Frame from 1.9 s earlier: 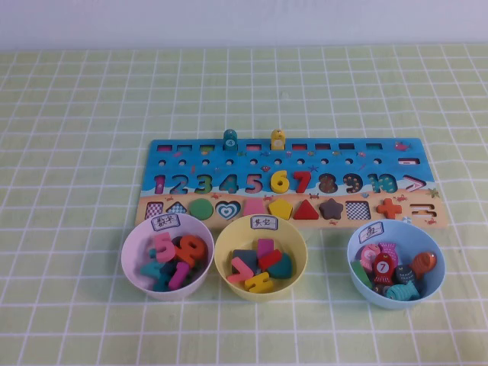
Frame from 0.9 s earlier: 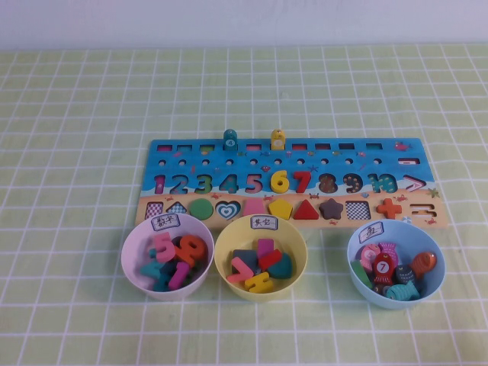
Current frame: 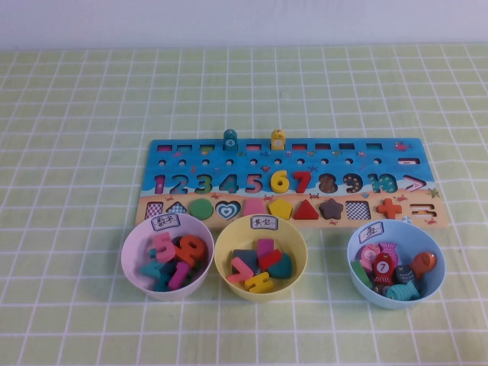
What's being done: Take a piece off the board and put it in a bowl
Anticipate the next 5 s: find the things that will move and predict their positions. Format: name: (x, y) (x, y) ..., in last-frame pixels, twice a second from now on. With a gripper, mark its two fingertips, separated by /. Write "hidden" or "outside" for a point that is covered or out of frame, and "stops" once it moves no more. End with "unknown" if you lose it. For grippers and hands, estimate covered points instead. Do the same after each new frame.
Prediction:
robot's left gripper: outside outside outside (28, 146)/(28, 146) (99, 136)/(99, 136) (154, 156)/(154, 156) (175, 186)/(181, 190) (183, 193)/(207, 209) (185, 202)/(209, 217) (192, 203)/(207, 213) (192, 199)/(208, 208)

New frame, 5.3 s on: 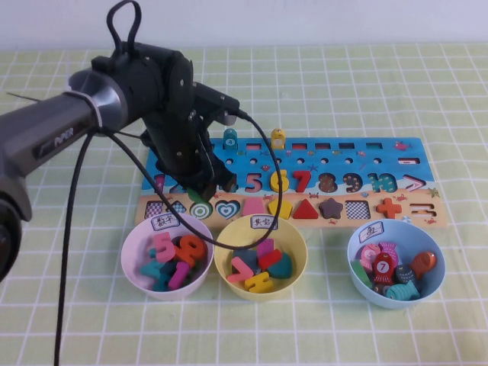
green round block: (199, 193) (219, 199) (279, 252) (275, 261) (271, 269) (268, 278) stops
robot's left gripper: (192, 185)/(208, 194) (209, 175)/(226, 188) (273, 237)/(287, 254) (262, 244)/(278, 262) (268, 190)/(272, 193) (207, 181)/(208, 182) (92, 222)/(92, 222) outside outside outside outside

